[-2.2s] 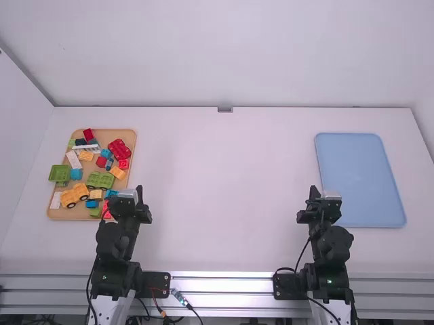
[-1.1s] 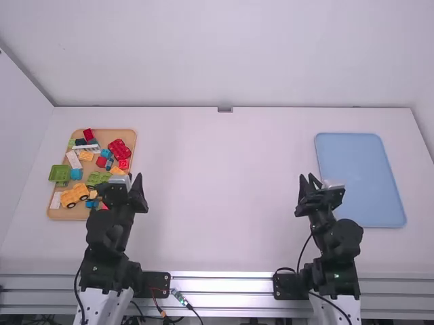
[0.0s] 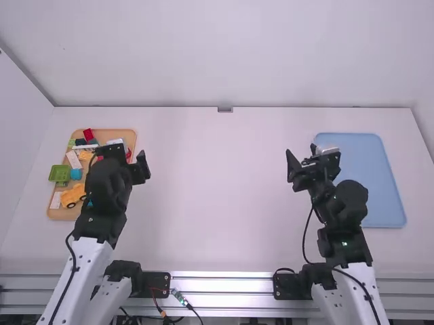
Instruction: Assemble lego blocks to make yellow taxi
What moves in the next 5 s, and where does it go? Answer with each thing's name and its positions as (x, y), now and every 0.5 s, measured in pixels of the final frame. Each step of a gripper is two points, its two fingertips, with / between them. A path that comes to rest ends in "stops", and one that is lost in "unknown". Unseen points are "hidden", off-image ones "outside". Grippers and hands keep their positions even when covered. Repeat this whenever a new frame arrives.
robot's left gripper: (117, 156)/(143, 152) (111, 158)/(143, 152) (95, 167)/(125, 156) (89, 177)/(116, 162) (79, 183)/(104, 164) (74, 184)/(95, 161) (70, 201)/(82, 174) (74, 205)/(79, 179) (74, 192)/(75, 169) (78, 198)/(78, 172) (69, 211)/(64, 188)
robot's right gripper: (286, 151)/(309, 145) (277, 156)/(305, 151) stops

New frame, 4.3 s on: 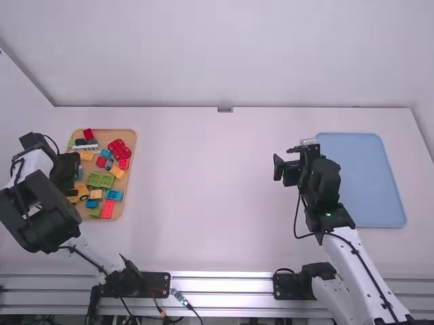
yellow wheeled car base: (75, 196) (75, 196) (75, 196) (75, 196) (75, 196) (74, 196) (74, 196) (74, 196) (73, 191) (72, 186) (89, 181)
robot's left gripper: (76, 192)/(78, 166) (73, 207)/(69, 183) (70, 209)/(65, 186) (72, 208)/(67, 187) (79, 208)/(75, 188) (77, 208)/(72, 190) (74, 208)/(71, 194) (75, 209)/(72, 196) (75, 205)/(73, 192) (71, 204)/(70, 190) (84, 188)/(84, 174)

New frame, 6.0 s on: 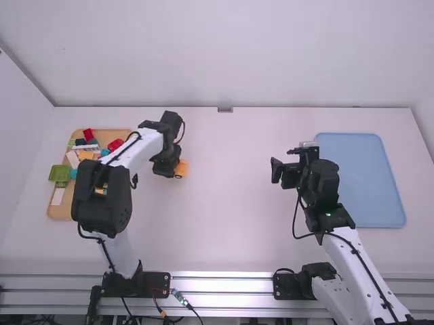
yellow wheeled car base: (174, 167) (195, 169) (194, 176) (192, 177) (195, 174) (198, 176) stops
robot's left gripper: (167, 175)/(171, 161) (191, 176)/(194, 162) (188, 184)/(193, 170) (186, 186)/(190, 172) (191, 181)/(194, 167) (191, 187)/(196, 164) (186, 189)/(195, 166) (155, 153)/(176, 134) (104, 151)/(127, 135) (96, 162)/(119, 144) (77, 178)/(103, 160)

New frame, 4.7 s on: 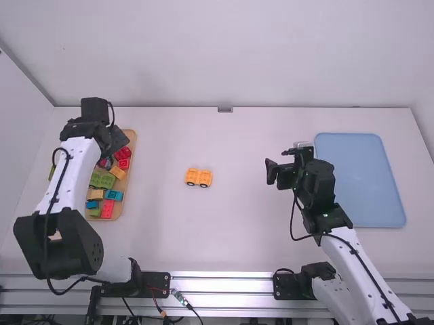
robot's left gripper: (92, 159)/(117, 141) (75, 174)/(101, 156) (70, 175)/(90, 154) (73, 165)/(90, 144) (72, 166)/(86, 145) (77, 167)/(90, 146) (79, 164)/(91, 144) (81, 169)/(91, 151) (79, 165)/(90, 147) (80, 167)/(90, 150) (80, 168)/(89, 153)

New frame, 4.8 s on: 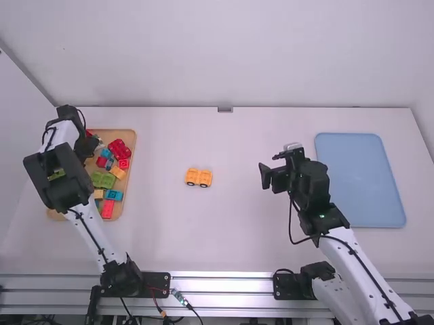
robot's left gripper: (80, 168)/(90, 151) (78, 167)/(89, 149) (75, 163)/(86, 146) (76, 167)/(87, 150) (80, 165)/(88, 153) (81, 166)/(88, 156) (82, 167)/(89, 157) (84, 167)/(90, 158) (84, 167)/(90, 159) (85, 166)/(89, 160) (86, 168)/(90, 163)

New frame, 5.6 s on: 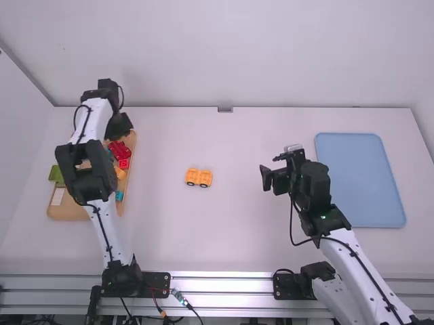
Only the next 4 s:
robot's left gripper: (114, 139)/(121, 136) (160, 125)/(167, 125) (193, 157)/(198, 160) (209, 170)/(210, 175) (214, 172)/(215, 179) (216, 172)/(217, 179) (217, 169)/(218, 176) stops
robot's right gripper: (261, 166)/(289, 158) (262, 163)/(287, 153) (241, 164)/(254, 143) (229, 180)/(228, 155) (218, 182)/(214, 158) (216, 177)/(214, 157) (216, 176)/(214, 159) (215, 172)/(214, 161) (215, 171)/(215, 164)

